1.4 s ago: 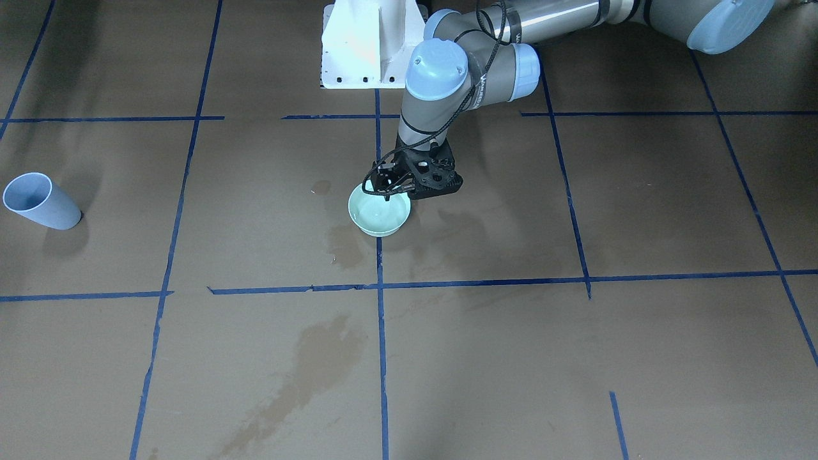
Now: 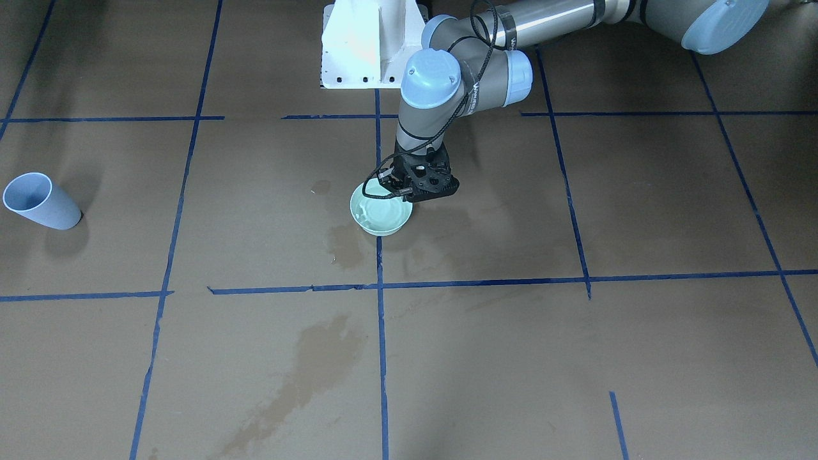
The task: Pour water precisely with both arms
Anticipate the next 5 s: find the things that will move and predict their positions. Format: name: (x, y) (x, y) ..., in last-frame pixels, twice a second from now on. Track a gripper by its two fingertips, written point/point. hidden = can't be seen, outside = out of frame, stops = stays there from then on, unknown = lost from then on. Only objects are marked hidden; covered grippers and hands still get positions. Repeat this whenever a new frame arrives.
pale green bowl with water: (381, 208) (402, 201) (423, 194) (452, 189) (507, 189) (567, 184) (612, 182) (644, 184) (662, 186) stops
robot's left gripper: (413, 195)/(400, 198) (407, 189)/(406, 189) (438, 181)/(437, 181) (477, 184)/(476, 184) (530, 188)/(529, 188) (594, 184)/(593, 184) (646, 181)/(645, 181) (678, 184)/(677, 183) (687, 187)/(686, 187) (692, 189)/(683, 188) (726, 189)/(690, 185)

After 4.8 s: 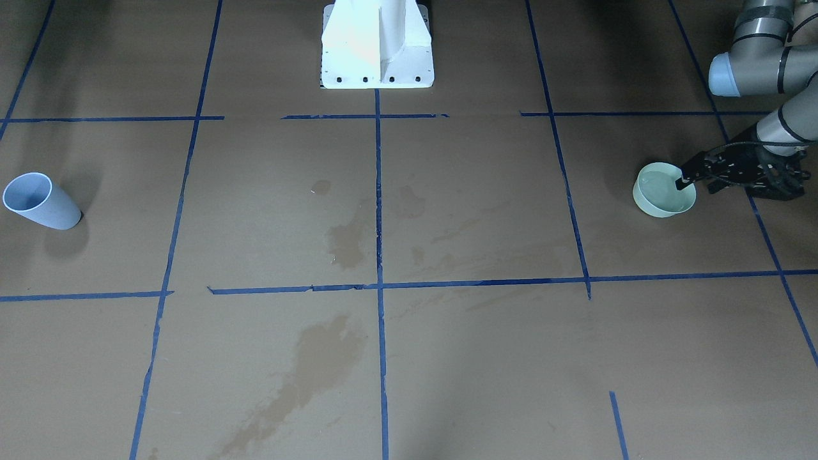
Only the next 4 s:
robot's left gripper: (707, 190)/(678, 186) (764, 186)/(724, 179) outside/(791, 162) outside outside outside outside stops

